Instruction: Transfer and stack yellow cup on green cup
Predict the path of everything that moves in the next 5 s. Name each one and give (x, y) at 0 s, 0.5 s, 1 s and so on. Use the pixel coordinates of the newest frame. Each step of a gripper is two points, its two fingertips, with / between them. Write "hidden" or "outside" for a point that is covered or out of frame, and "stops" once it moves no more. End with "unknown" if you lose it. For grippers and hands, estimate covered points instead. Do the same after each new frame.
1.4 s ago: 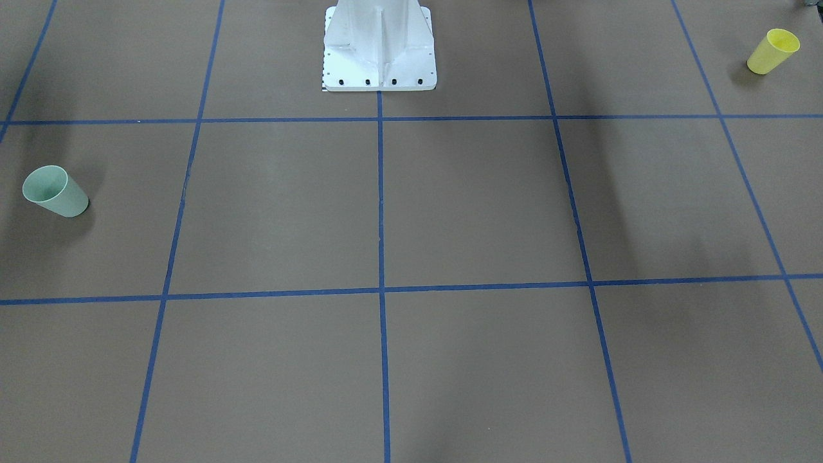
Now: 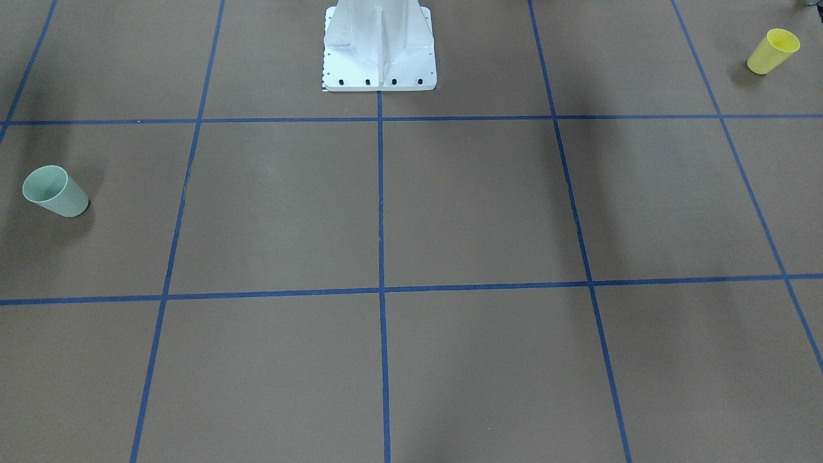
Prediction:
robot's left gripper: outside outside outside outside outside outside outside outside outside outside (800, 22)/outside

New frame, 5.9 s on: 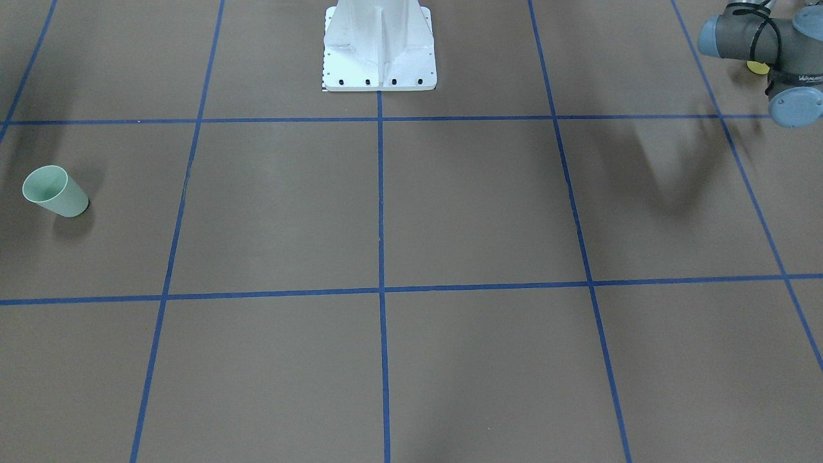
yellow cup: (773, 51) (773, 51) (773, 50) (773, 49) (778, 45) (785, 39) (793, 33) hidden hidden hidden hidden
robot's left gripper: (769, 47)/(802, 66) (760, 50)/(793, 68) (747, 49)/(778, 64) (748, 44)/(780, 57) (753, 40)/(785, 53) (757, 40)/(781, 49) (766, 33)/(789, 44) (809, 11)/outside outside outside outside

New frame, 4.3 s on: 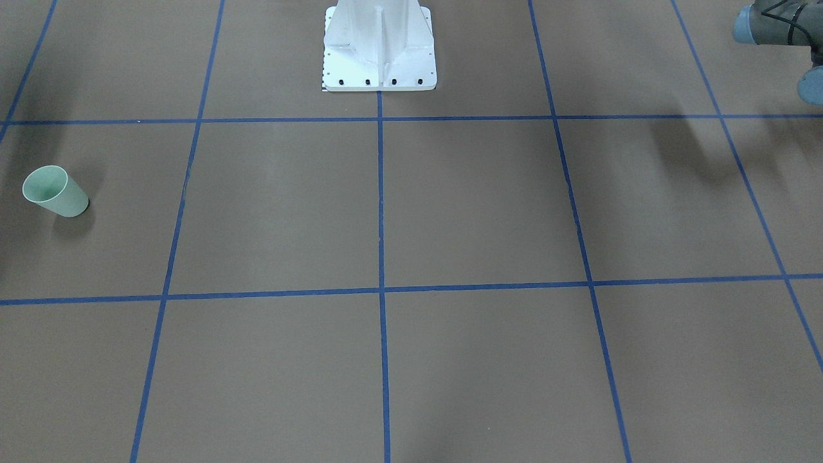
yellow cup: hidden hidden hidden hidden hidden hidden (779, 193) (724, 188) (628, 180) (532, 172) (479, 169)
robot's left gripper: outside outside outside outside outside outside outside/(778, 203) (633, 207)/(603, 173) (513, 181)/(497, 146) (493, 189)/(478, 157) (468, 195)/(454, 166)
robot's right gripper: outside outside outside outside outside outside outside outside (108, 211)/(57, 245) (270, 175)/(221, 203) (383, 128)/(333, 153)

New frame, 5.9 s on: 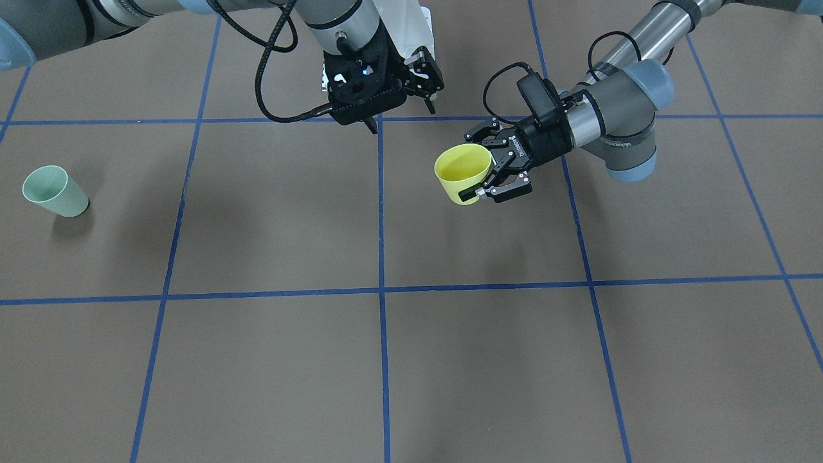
yellow cup: (464, 172) (457, 162) (449, 152) (442, 142) (441, 141) (441, 142) (443, 142) (444, 143) (445, 144) (435, 150) (416, 158)
robot's left gripper: (459, 197)/(446, 169) (455, 192)/(443, 164) (442, 176)/(432, 148) (435, 166)/(426, 136) (435, 165)/(425, 135) (436, 165)/(426, 136) (437, 166)/(427, 136) (438, 167)/(428, 138) (438, 169)/(429, 139) (438, 168)/(428, 136) (445, 174)/(431, 133)
robot's right gripper: (435, 117)/(381, 136) (438, 131)/(384, 148) (438, 137)/(384, 154) (441, 134)/(387, 151) (443, 132)/(390, 148) (442, 137)/(391, 152) (444, 142)/(404, 154) (443, 146)/(409, 155) (431, 150)/(420, 153) (422, 158)/(419, 158) (406, 162)/(403, 163)

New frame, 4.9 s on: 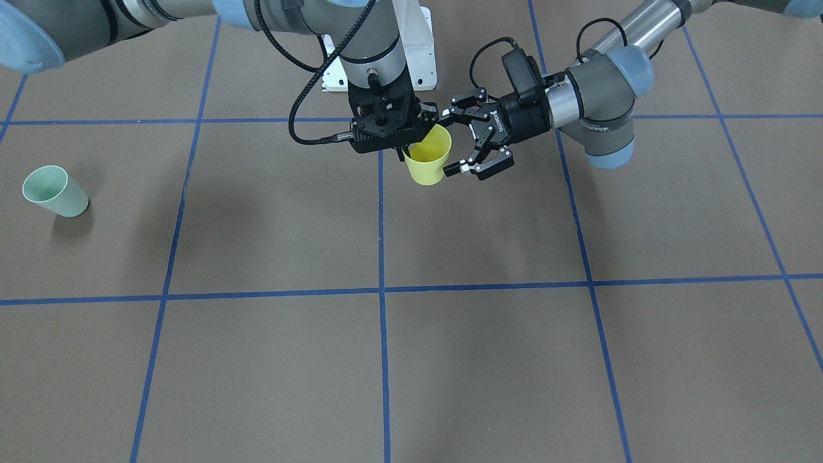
yellow cup: (427, 154) (376, 172) (324, 190) (273, 208) (223, 206) (174, 202) (80, 189) (44, 175) (29, 162) stops
robot's left gripper: (444, 173)/(430, 132) (451, 185)/(434, 143) (492, 224)/(462, 182) (587, 250)/(541, 220) (717, 237)/(661, 218) outside/(806, 176) outside outside stops
robot's right gripper: (411, 161)/(409, 161) (373, 169)/(370, 169) (316, 195)/(314, 195) (249, 216)/(247, 216) (182, 218)/(179, 218) (118, 211)/(115, 211) (51, 201)/(48, 201) (17, 181)/(15, 182) (17, 167)/(15, 168) stops

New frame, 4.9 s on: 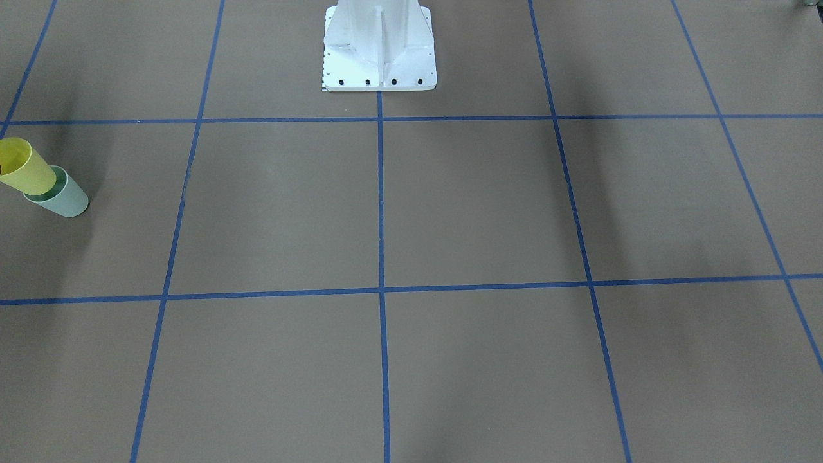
yellow cup: (24, 166) (26, 170) (29, 174) (37, 177) (44, 181) stops
robot's right gripper: (16, 172)/(14, 173) (19, 176)/(17, 177) (19, 178)/(17, 179) (23, 177)/(13, 180) (27, 174)/(7, 181) (4, 171)/outside outside outside stops

